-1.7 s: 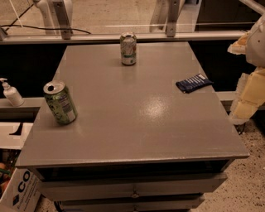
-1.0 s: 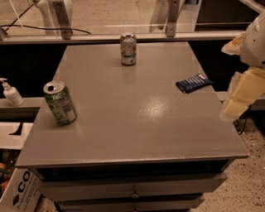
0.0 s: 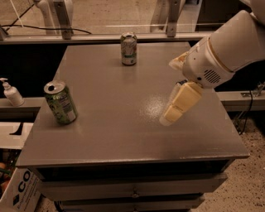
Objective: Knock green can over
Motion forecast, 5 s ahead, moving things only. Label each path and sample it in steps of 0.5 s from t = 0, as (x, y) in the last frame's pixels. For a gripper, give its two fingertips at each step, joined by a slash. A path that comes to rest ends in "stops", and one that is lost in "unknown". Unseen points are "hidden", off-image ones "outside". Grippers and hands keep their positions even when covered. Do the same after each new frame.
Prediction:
robot gripper: (164, 122)/(170, 64) (162, 122)/(169, 65) (150, 123)/(159, 69) (133, 125)/(143, 74) (112, 124)/(123, 73) (89, 122)/(101, 70) (66, 121)/(79, 67) (65, 122)/(77, 68) (63, 125)/(72, 73) (59, 125)/(67, 81) (55, 118)/(63, 92)

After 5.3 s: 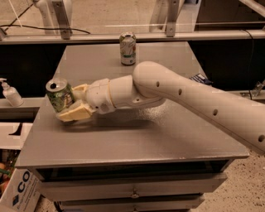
green soda can: (63, 100) (64, 85) (74, 76) (88, 70) (104, 74) (115, 82) (115, 89) (117, 93) stops
robot gripper: (58, 116)/(66, 91) (60, 103)/(68, 78) (72, 94)/(79, 70) (90, 88)/(95, 64) (107, 90)/(110, 67) (118, 97)/(120, 74) (118, 103)/(120, 81) (120, 106)/(122, 84) (119, 108)/(122, 82) (116, 110)/(122, 77) (112, 109)/(122, 69)

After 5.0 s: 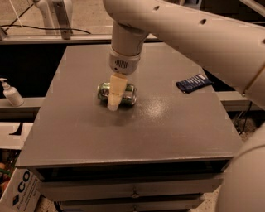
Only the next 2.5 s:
robot gripper: (112, 109)/(122, 69) (111, 111)/(124, 66) (116, 119)/(131, 71) (120, 125)/(136, 75) (120, 124)/(137, 73) (134, 127)/(151, 78)

